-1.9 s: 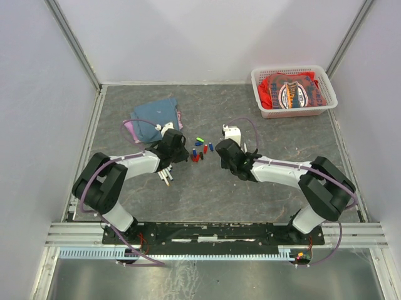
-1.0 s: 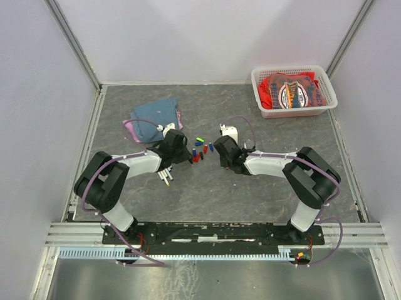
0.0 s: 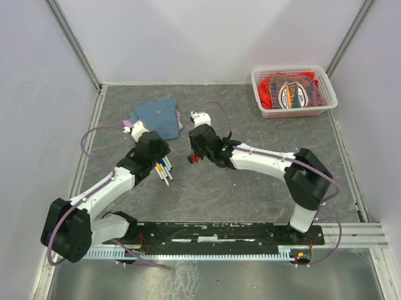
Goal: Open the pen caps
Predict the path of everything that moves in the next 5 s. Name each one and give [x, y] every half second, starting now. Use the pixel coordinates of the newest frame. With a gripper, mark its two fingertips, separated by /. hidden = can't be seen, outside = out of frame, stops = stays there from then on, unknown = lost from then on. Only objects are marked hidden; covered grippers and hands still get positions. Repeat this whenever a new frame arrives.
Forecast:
robot's left gripper: [159, 149]/[166, 144] [148, 155]/[154, 150] [148, 158]/[153, 154] [149, 159]/[154, 154] [152, 160]/[156, 156] [155, 158]/[157, 156] [158, 158]/[159, 157] [159, 158]/[160, 157] [158, 159]/[161, 157] [154, 158]/[160, 153] [153, 153]/[160, 148]
robot's right gripper: [193, 147]/[198, 145] [169, 154]/[174, 152] [166, 158]/[171, 156] [166, 159]/[171, 157] [168, 161]/[172, 159] [170, 160]/[172, 160] [173, 162]/[174, 162] [175, 163]/[176, 163] [178, 164]/[178, 164] [178, 165]/[178, 165] [183, 167]/[183, 167]

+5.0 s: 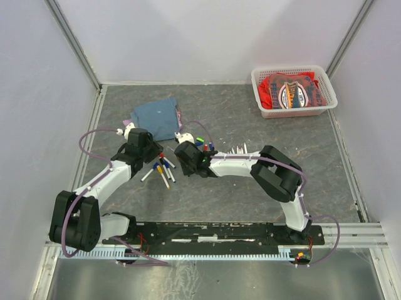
red pen cap: hidden [184, 161] [179, 159] [177, 159] [177, 159] [180, 159] [181, 158] [182, 158] [182, 156] [183, 153] [187, 154]
robot's left gripper: [156, 153]/[162, 148] [167, 151]/[173, 147] [175, 155]/[181, 151] [178, 155]/[183, 152] [181, 155]/[184, 153] [182, 155]/[184, 153] [183, 155]/[184, 154] [184, 153]/[185, 152] [185, 151]/[186, 150] stops

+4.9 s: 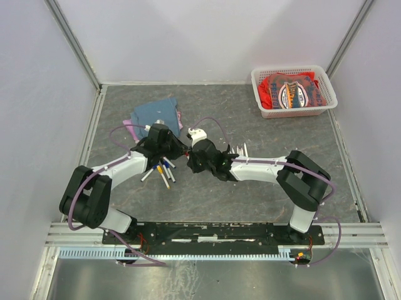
white body of red pen: [191, 163] [194, 164] [198, 163] [208, 161] hidden hidden hidden [223, 163] stops
robot's left gripper: [186, 150]/[188, 148] [190, 149]/[191, 148] [185, 138]/[186, 137] [186, 139]/[187, 138] [188, 146]/[190, 146] [186, 150]/[188, 149] [186, 151]/[189, 150] [186, 152]/[189, 151] [185, 150]/[189, 149] [168, 142]/[176, 138] [148, 146]/[155, 139]
robot's right gripper: [190, 164]/[190, 164] [189, 167]/[189, 167] [185, 171]/[185, 171] [197, 168]/[197, 168] [219, 164]/[219, 164] [224, 160]/[224, 160] [224, 160]/[224, 160] [224, 160]/[226, 160] [223, 157]/[225, 157] [201, 156]/[207, 154] [172, 161]/[178, 157]

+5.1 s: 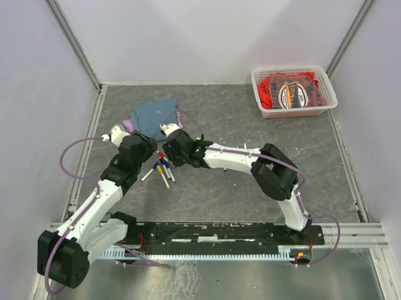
white body of red pen: [168, 161] [168, 161] [168, 161] hidden hidden [180, 163] [181, 164] [180, 164] [179, 163] [179, 163] [182, 170]
red pen cap: [161, 154] [161, 154] [161, 154] [161, 154] [166, 153] [172, 154] stops
robot's left gripper: [147, 147]/[154, 140] [144, 148]/[150, 140] [143, 148]/[150, 140] [142, 148]/[149, 140] [142, 148]/[149, 140] [146, 150]/[154, 141] [160, 150]/[168, 142] [172, 154]/[179, 147] [176, 150]/[180, 146] stops
robot's right gripper: [170, 161]/[176, 158] [171, 165]/[176, 162] [170, 165]/[175, 162] [172, 164]/[173, 163] [174, 163]/[174, 163] [182, 167]/[182, 167] [185, 169]/[185, 169] [184, 169]/[184, 169] [181, 168]/[181, 168] [181, 168]/[181, 168] [180, 168]/[184, 166]

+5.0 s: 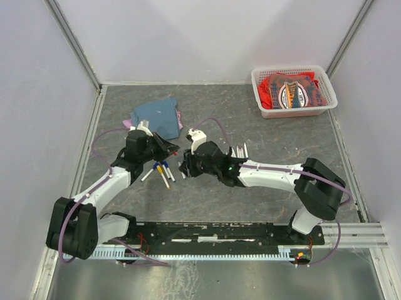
red pen cap: [175, 153] [173, 153] [170, 155] [169, 156] hidden hidden [179, 162] [181, 161] [185, 161] stops
robot's left gripper: [178, 148]/[179, 148] [176, 148]/[177, 147] [172, 152]/[172, 151] [170, 152]/[171, 151] [169, 152]/[170, 151] [170, 154]/[171, 153] [178, 158]/[180, 157] [181, 159]/[182, 158] [182, 158]/[185, 157] [182, 158]/[185, 157] [180, 152]/[183, 150]
robot's right gripper: [180, 168]/[184, 166] [180, 169]/[184, 167] [179, 176]/[184, 173] [179, 175]/[185, 172] [180, 175]/[185, 173] [183, 173]/[183, 173] [199, 174]/[199, 174] [211, 166]/[211, 166] [216, 161]/[216, 161] [219, 160]/[219, 160] [222, 160]/[222, 160]

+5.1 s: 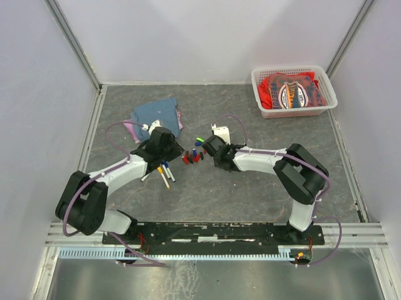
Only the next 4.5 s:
robot's left gripper: [179, 152]/[183, 150] [172, 153]/[179, 149] [157, 154]/[164, 148] [150, 159]/[155, 154] [149, 161]/[155, 156] [149, 161]/[154, 156] [150, 161]/[155, 157] [155, 162]/[161, 156] [167, 163]/[173, 157] [169, 163]/[175, 158]
robot's right gripper: [221, 160]/[223, 160] [218, 159]/[225, 157] [185, 161]/[192, 159] [170, 172]/[175, 169] [171, 174]/[176, 171] [172, 175]/[177, 172] [174, 174]/[174, 174] [181, 177]/[181, 177] [182, 179]/[182, 179] [178, 177]/[178, 177]

